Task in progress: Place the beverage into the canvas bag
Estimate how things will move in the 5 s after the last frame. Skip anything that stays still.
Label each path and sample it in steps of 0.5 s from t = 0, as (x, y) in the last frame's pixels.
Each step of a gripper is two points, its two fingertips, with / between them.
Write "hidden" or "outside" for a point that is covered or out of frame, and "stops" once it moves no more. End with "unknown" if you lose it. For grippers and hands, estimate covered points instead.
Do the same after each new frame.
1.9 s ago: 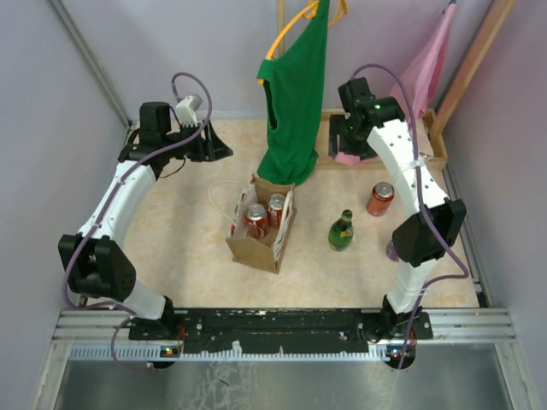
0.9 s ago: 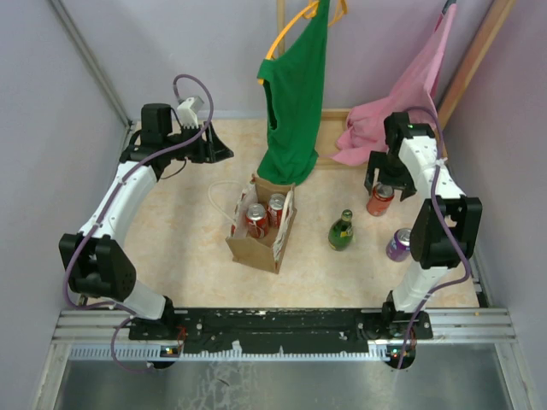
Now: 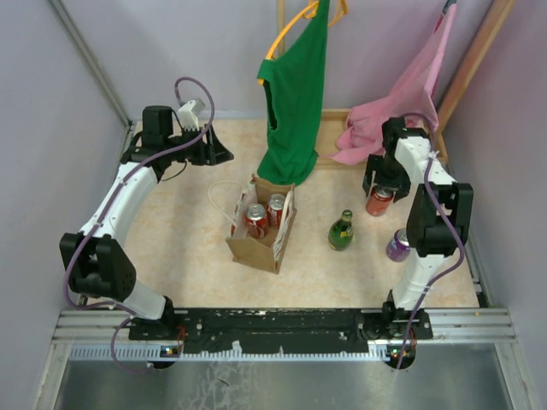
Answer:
red soda can: (380, 199) (380, 200) (376, 200) (357, 174) (304, 151) (260, 167) (261, 205) (271, 221) (272, 228) stops
robot's left gripper: (221, 155)/(233, 156) (221, 156)/(233, 157) (221, 156)/(233, 157) (223, 158)/(234, 158) (223, 158)/(234, 158) (223, 158)/(234, 159) (223, 165)/(235, 165) stops
robot's right gripper: (370, 196)/(395, 201) (370, 201)/(394, 206) (371, 199)/(392, 203) (354, 176)/(374, 184) (308, 142)/(326, 151) (246, 164)/(267, 164) (253, 205)/(275, 198) (265, 224)/(286, 214) (269, 232)/(288, 221) (267, 236)/(286, 225) (267, 237)/(286, 226)

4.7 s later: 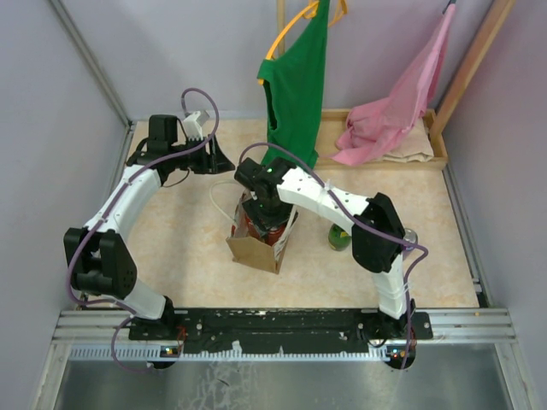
purple soda can: (401, 244) (401, 244) (401, 244) (401, 244) (401, 244) (401, 244) (401, 244) (400, 244) (392, 235) (362, 175) (299, 141)
robot's right gripper: (268, 238)/(287, 226) (267, 237)/(286, 226) (264, 238)/(286, 225) (248, 204)/(272, 191) (330, 136)/(360, 136) (392, 211)/(423, 223) (391, 232)/(422, 246) (392, 239)/(416, 250) (390, 234)/(411, 245) (376, 161)/(395, 174) (307, 130)/(325, 139)

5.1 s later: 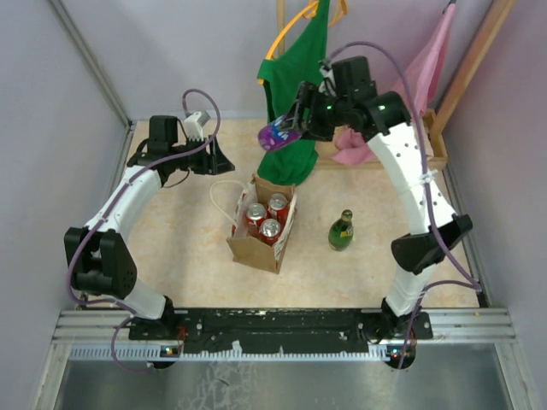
purple soda can: (279, 134) (258, 182) (251, 209) (248, 223) (250, 229) (249, 232) (248, 234) stops
robot's right gripper: (280, 129)/(300, 135) (249, 182)/(270, 181) (246, 206)/(267, 200) (242, 223)/(261, 212) (246, 232)/(264, 220) (243, 234)/(261, 221) (244, 239)/(260, 226) (244, 240)/(259, 226) (247, 241)/(259, 224) stops

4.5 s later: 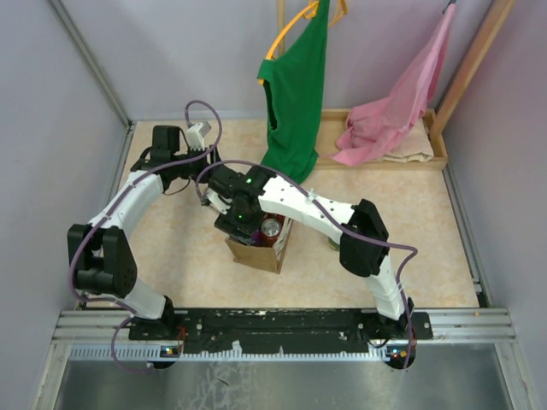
green glass bottle: (341, 232) (341, 232) (341, 232) (341, 232) (341, 232) (341, 232) (341, 233) (341, 233) (339, 232) (333, 223) (327, 202)
robot's right gripper: (247, 243)/(257, 225) (248, 245)/(257, 227) (245, 243)/(257, 221) (254, 190)/(273, 169) (338, 156)/(359, 155) (342, 202)/(356, 202) (340, 216)/(355, 216) (342, 221)/(354, 221) (343, 221)/(353, 221) (337, 207)/(347, 208) (335, 187)/(345, 189)

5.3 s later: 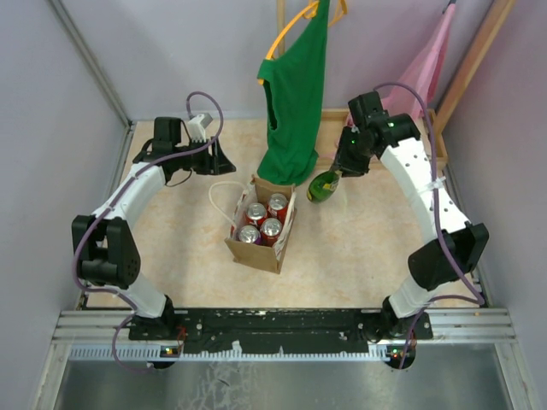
green glass bottle: (324, 185) (312, 171) (300, 155) (288, 153) (279, 153) (269, 164) (268, 180) (270, 184) (271, 182) (269, 181) (265, 184)
robot's right gripper: (334, 170)/(343, 174) (323, 151)/(332, 155) (315, 137)/(323, 142) (305, 133)/(312, 139) (300, 137)/(306, 143) (289, 148)/(296, 154) (287, 164)/(294, 170) (289, 167)/(295, 172) (290, 169)/(297, 174) (282, 161)/(290, 164) (272, 166)/(281, 166)

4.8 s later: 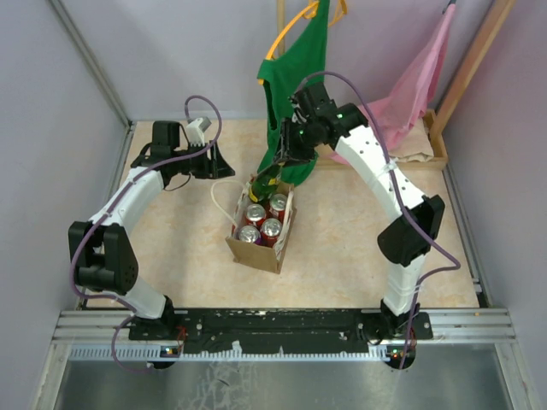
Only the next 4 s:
green glass bottle: (266, 182) (263, 187) (262, 190) (262, 194) stops
robot's right gripper: (274, 163)/(283, 164) (265, 171)/(275, 170) (260, 176)/(269, 174) (258, 183)/(267, 179) (256, 188)/(264, 184) (254, 189)/(262, 185) (252, 190)/(259, 185) (247, 199)/(264, 189) (248, 182)/(266, 172)

